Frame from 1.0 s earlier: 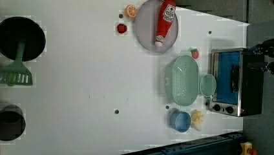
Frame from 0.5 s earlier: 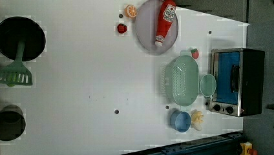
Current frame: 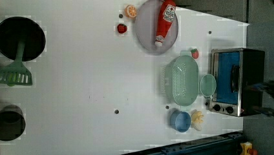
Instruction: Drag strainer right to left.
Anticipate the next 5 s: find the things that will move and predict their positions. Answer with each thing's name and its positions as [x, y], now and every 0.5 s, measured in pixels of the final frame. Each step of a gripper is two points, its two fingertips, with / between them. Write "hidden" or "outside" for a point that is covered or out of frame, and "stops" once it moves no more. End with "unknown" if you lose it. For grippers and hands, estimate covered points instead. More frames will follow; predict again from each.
green oval strainer: [182, 80] [182, 80] [182, 80] [182, 81] [177, 82] [168, 81] [153, 84] [139, 87] [127, 87] [118, 87] [104, 88]
black robot gripper: [244, 88]/[250, 108] [189, 86]/[197, 103] [179, 73]/[182, 91] [171, 75]/[172, 93] [162, 76]/[165, 94] [156, 73]/[157, 93] [139, 74]/[140, 95] [123, 76]/[124, 98] [110, 76]/[112, 100] [100, 76]/[102, 98] [84, 78]/[85, 100]

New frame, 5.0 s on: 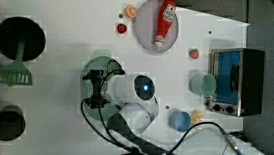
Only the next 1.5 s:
black robot gripper: [82, 78]/[83, 101] [106, 81]/[114, 103] [202, 50]/[209, 76] outside

